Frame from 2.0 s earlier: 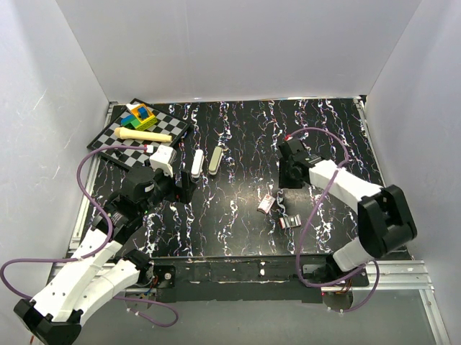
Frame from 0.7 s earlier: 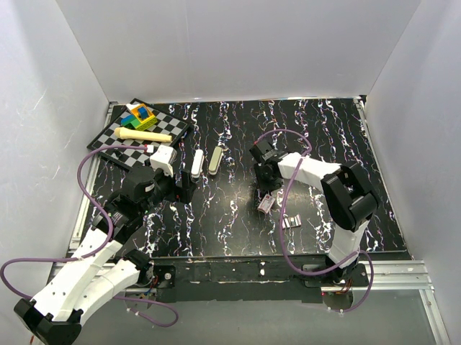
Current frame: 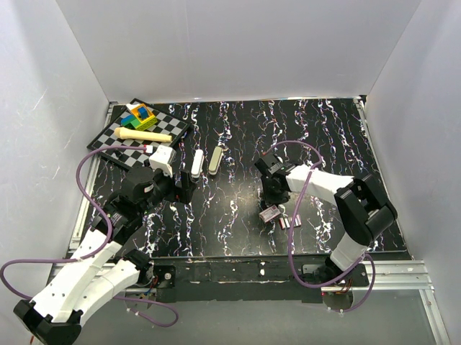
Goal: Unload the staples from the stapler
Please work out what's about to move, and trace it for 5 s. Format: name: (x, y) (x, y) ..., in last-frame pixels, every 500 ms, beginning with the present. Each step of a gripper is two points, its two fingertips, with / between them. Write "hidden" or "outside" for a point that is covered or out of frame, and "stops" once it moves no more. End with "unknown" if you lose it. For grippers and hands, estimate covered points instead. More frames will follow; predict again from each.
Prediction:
red and white staple box sleeve: (269, 213) (266, 223) (261, 227) (256, 232) (256, 232) (255, 232) (249, 229) (248, 226) stops
robot's right gripper: (270, 204)/(277, 203) (264, 212)/(272, 212) (254, 221)/(262, 222) (263, 211)/(270, 212) (269, 235)/(269, 235) (260, 241)/(260, 241) (250, 238)/(250, 238) (242, 232)/(242, 232) (268, 215)/(275, 215) (294, 213)/(301, 214) (299, 215)/(306, 217)

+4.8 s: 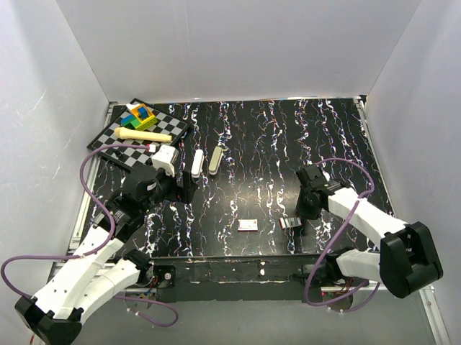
small tray of staples: (290, 222) (290, 222) (291, 221) (288, 223) (283, 225) (277, 225) (271, 225) (268, 224) (265, 226) (264, 225) (261, 225)
robot's left gripper: (176, 178)/(197, 184) (176, 178)/(197, 184) (176, 178)/(197, 184) (185, 183)/(202, 188) (202, 200)/(217, 203) (215, 212)/(217, 212) (224, 221)/(224, 221) (231, 225)/(231, 225) (235, 225)/(235, 225) (237, 227)/(237, 227) (238, 228)/(238, 228)
robot's right gripper: (298, 214)/(305, 217) (297, 216)/(304, 218) (299, 218)/(301, 218) (298, 219)/(298, 219) (293, 222)/(293, 222) (285, 223)/(285, 223) (280, 221)/(280, 221) (276, 220)/(276, 220) (274, 221)/(274, 221) (273, 221)/(273, 221) (268, 220)/(268, 220)

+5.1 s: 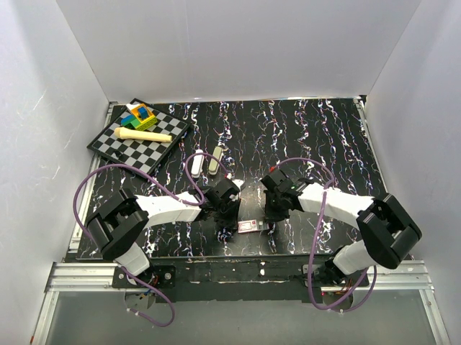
robot's right gripper: (267, 221)/(267, 221) (263, 222)/(263, 222) (262, 222)/(262, 222) (264, 220)/(268, 220) (260, 220)/(270, 220) (259, 226)/(269, 225) (258, 226)/(268, 226) (256, 226)/(265, 225) (255, 226)/(266, 226) (256, 223)/(267, 223) (268, 227)/(272, 227)

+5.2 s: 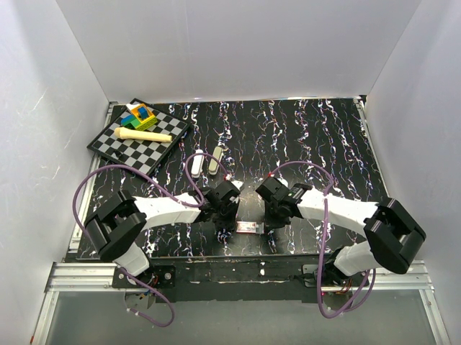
robot's left gripper: (234, 228)/(234, 228) (238, 226)/(238, 226) (238, 226)/(238, 226) (238, 226)/(238, 226) (238, 226)/(238, 226) (236, 226)/(236, 226) (235, 226)/(235, 227) (228, 218)/(234, 220) (215, 196)/(229, 200) (199, 178)/(226, 186) (194, 165)/(222, 175)
robot's right gripper: (269, 227)/(269, 227) (265, 229)/(265, 229) (262, 229)/(262, 229) (260, 229)/(260, 229) (257, 229)/(257, 229) (255, 228)/(255, 228) (255, 225)/(257, 225) (259, 212)/(269, 212) (265, 202)/(285, 200) (272, 188)/(297, 183) (283, 179)/(310, 174)

